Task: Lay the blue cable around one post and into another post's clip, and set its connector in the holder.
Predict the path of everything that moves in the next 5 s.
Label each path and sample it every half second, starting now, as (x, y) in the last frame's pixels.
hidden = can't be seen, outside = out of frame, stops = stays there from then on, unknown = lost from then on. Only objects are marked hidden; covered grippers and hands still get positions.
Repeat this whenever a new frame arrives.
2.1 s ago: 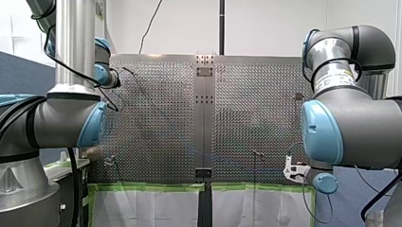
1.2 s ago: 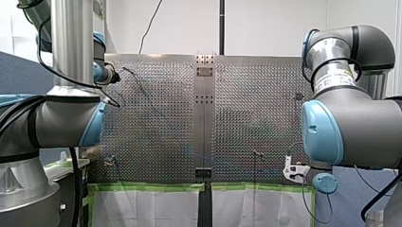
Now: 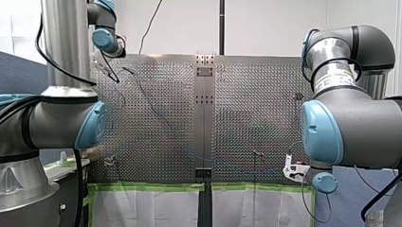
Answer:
robot's left gripper: (121, 53) (128, 42) (127, 44) (126, 55) (124, 57) (122, 60) (118, 61) (115, 63) (115, 62) (116, 62) (128, 65)

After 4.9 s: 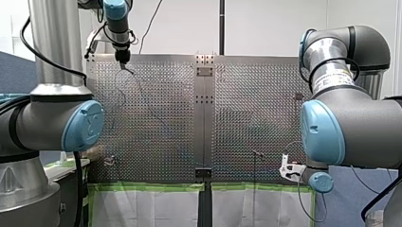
robot's left gripper: (124, 63) (141, 84) (155, 108) (170, 125) (178, 146) (194, 156) (206, 170) (212, 169) (221, 170) (228, 162) (233, 165)

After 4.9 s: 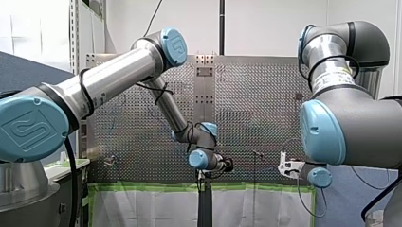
robot's left gripper: (233, 166) (234, 160) (228, 167) (225, 165) (224, 170) (224, 167) (222, 164) (222, 164) (223, 164) (226, 165) (229, 164)

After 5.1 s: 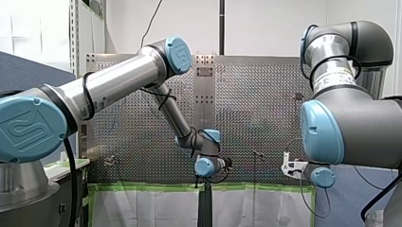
robot's left gripper: (230, 164) (236, 165) (242, 167) (246, 162) (245, 159) (244, 161) (244, 160) (242, 160) (243, 159) (243, 157) (241, 156)
robot's right gripper: (299, 166) (309, 164) (314, 160) (314, 157) (314, 155) (314, 154) stops

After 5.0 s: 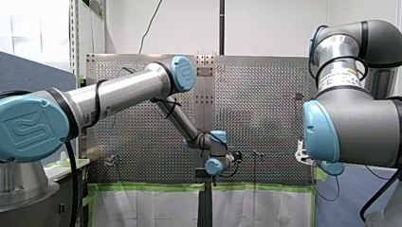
robot's left gripper: (241, 156) (240, 156) (237, 160) (241, 154) (241, 157) (253, 160) (259, 153) (256, 153) (252, 155) (247, 158) (247, 158)

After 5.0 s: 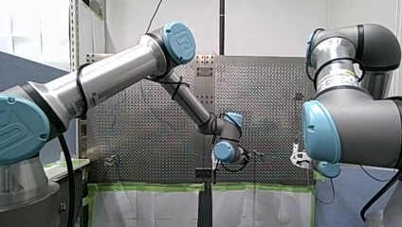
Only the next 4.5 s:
robot's left gripper: (247, 158) (246, 158) (244, 160) (240, 148) (227, 132) (223, 120) (216, 111) (210, 107) (201, 98) (198, 113)

